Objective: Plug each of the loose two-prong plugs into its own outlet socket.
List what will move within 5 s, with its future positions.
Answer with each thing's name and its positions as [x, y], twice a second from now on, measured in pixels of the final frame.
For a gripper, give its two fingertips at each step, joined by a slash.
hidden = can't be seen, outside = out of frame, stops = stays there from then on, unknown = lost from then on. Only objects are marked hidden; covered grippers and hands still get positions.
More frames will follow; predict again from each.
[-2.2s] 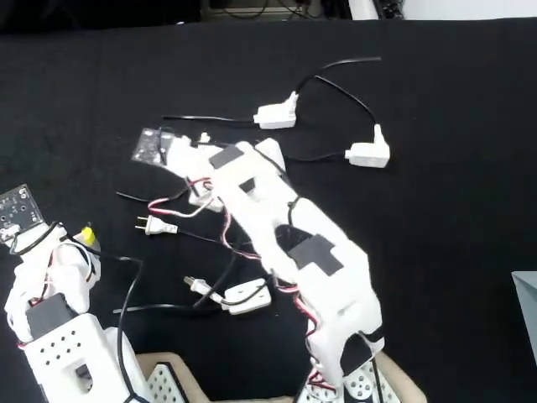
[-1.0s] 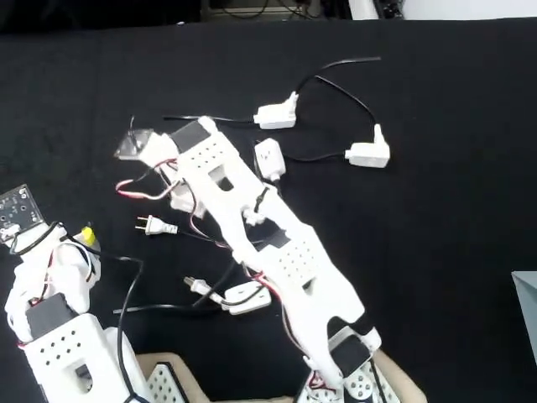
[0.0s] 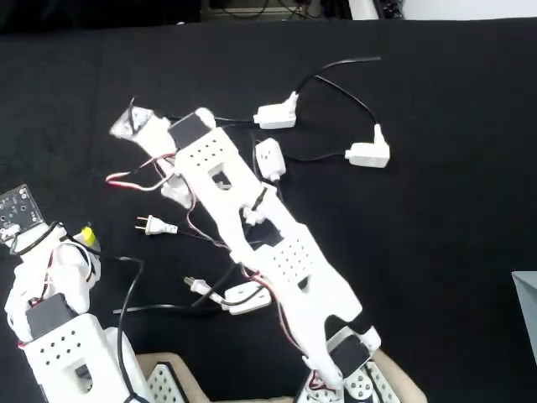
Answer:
white two-prong plug with black cord: hidden hidden hidden hidden hidden hidden [205, 206] [212, 214] [214, 220] [213, 228] [212, 236]
left gripper: [81, 229]/[87, 227] [81, 229]/[88, 226] [86, 227]/[92, 224] [86, 227]/[92, 224] [86, 223]/[93, 221] [98, 219]/[105, 216] [136, 203]/[143, 200] [151, 187]/[159, 185] [154, 186]/[162, 184] [165, 188]/[172, 186] [176, 189]/[182, 188]
right gripper: [193, 164]/[208, 152] [207, 163]/[219, 153] [213, 156]/[226, 147] [189, 137]/[201, 128] [178, 129]/[192, 120] [185, 168]/[200, 159] [197, 215]/[213, 204] [202, 218]/[220, 208] [205, 224]/[223, 212] [206, 232]/[222, 221] [208, 241]/[222, 229]

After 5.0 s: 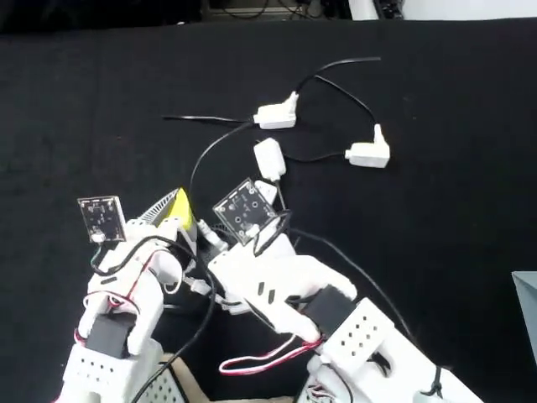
white two-prong plug with black cord: [212, 236] [216, 245] hidden hidden hidden hidden hidden hidden [257, 190] [285, 175] [337, 159]
left gripper: [176, 189]/[182, 188] [183, 200]/[188, 200] [183, 204]/[189, 204] [181, 205]/[187, 205] [209, 225]/[215, 225] [195, 222]/[200, 221] [197, 219]/[203, 219] [198, 222]/[204, 222] [190, 222]/[196, 222] [163, 212]/[171, 212] [187, 207]/[200, 207]
right gripper: [208, 241]/[222, 229] [213, 254]/[227, 241] [219, 263]/[232, 251] [225, 272]/[239, 259] [228, 276]/[242, 263] [231, 270]/[244, 257] [230, 266]/[243, 254] [234, 248]/[248, 237] [245, 211]/[261, 202] [277, 179]/[294, 173] [328, 158]/[345, 158]

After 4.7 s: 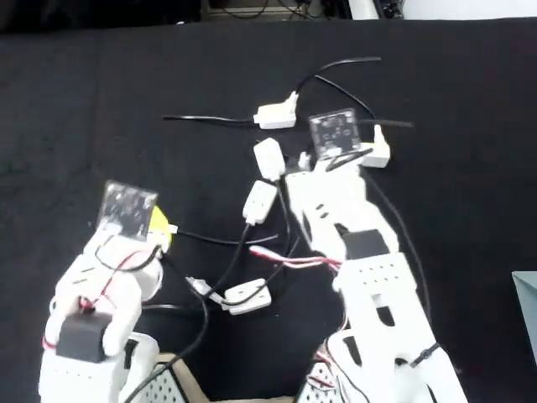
white two-prong plug with black cord: [304, 165] [359, 154] [361, 154] [361, 154] [353, 155] [346, 157] [335, 161] [335, 161] [314, 171] [284, 183] [228, 199]
white outlet socket with black cord: [259, 202] [259, 202] [259, 202] [253, 202] [222, 209] [202, 216] stops
left gripper: [149, 207]/[157, 207] [212, 207]/[229, 207] [245, 206]/[279, 210] [243, 201]/[270, 203] [211, 206]/[234, 215] [195, 210]/[220, 222] [195, 211]/[220, 226] [195, 211]/[220, 223] [180, 213]/[204, 224] [161, 224]/[185, 232] [138, 251]/[162, 257]
right gripper: [294, 168]/[312, 164] [350, 152]/[368, 154] [352, 153]/[369, 154] [352, 153]/[369, 154] [343, 153]/[362, 154] [336, 155]/[355, 155] [326, 161]/[344, 160] [326, 161]/[344, 160] [305, 172]/[323, 169] [275, 186]/[293, 180] [220, 202]/[237, 194]

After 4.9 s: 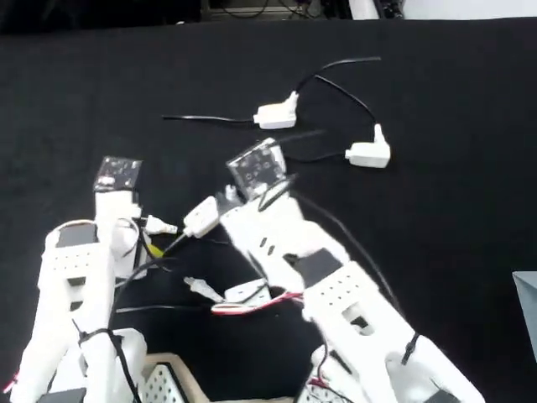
white two-prong plug with black cord: [232, 197] [212, 204] [209, 207] [208, 209] [212, 207] hidden hidden hidden hidden hidden hidden
white outlet socket with black cord: [205, 217] [205, 217] [206, 216] [207, 216] [210, 217] [213, 219] [210, 212] [207, 190] [215, 176] [222, 182] [224, 183]
right gripper: [223, 201]/[241, 192] [206, 210]/[221, 199] [203, 212]/[217, 201] [202, 214]/[216, 202] [210, 213]/[225, 203] [218, 213]/[232, 204] [218, 206]/[232, 198] [218, 184]/[233, 178] [225, 170]/[240, 165] [230, 175]/[245, 170] [226, 178]/[246, 168]

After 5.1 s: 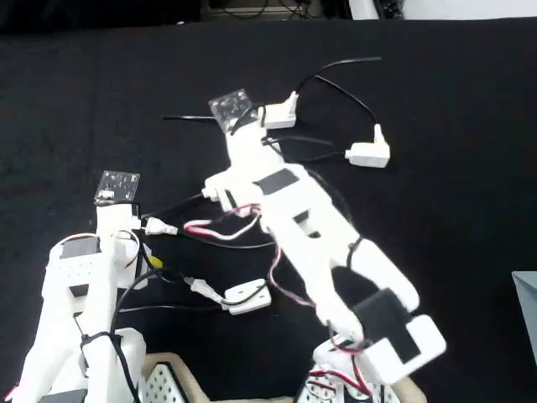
white two-prong plug with black cord: hidden [237, 171] hidden hidden [244, 147] stops
white outlet socket with black cord: [225, 183] [225, 183] [229, 159] stops
white outlet socket with black cord: [247, 297] [247, 297] [247, 297] [247, 297] [247, 297] hidden hidden hidden [240, 243] stops
white two-prong plug with black cord: [204, 289] [204, 289] [204, 289] [204, 289] [204, 289] hidden hidden hidden [248, 175] [256, 159] [287, 161]
left gripper: [138, 259]/[162, 265] [138, 259]/[162, 265] [138, 259]/[162, 265] [138, 259]/[162, 265] [138, 259]/[162, 265] [121, 255]/[145, 258] [104, 250]/[127, 251] [91, 247]/[113, 245] stops
right gripper: [225, 179]/[247, 168] [219, 196]/[240, 180] [229, 170]/[251, 160] [241, 201]/[263, 186] [207, 287]/[223, 264] [204, 291]/[219, 270] [201, 296]/[214, 276] [201, 283]/[212, 267] [227, 211]/[239, 203] [247, 169]/[262, 165] [277, 168]/[294, 168]

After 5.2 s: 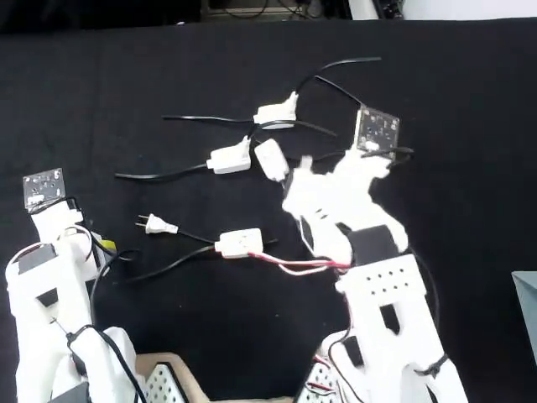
white two-prong plug with black cord: [305, 169] [238, 196] [232, 199] [232, 199] [232, 199] [232, 199] [232, 199] [237, 193] [243, 185] hidden hidden
right gripper: [294, 174]/[311, 175] [309, 208]/[333, 204] [310, 227]/[334, 219] [294, 238]/[316, 227] [277, 244]/[297, 229] [274, 237]/[292, 222] [279, 235]/[293, 222] [286, 229]/[298, 219] [294, 220]/[305, 213] stops

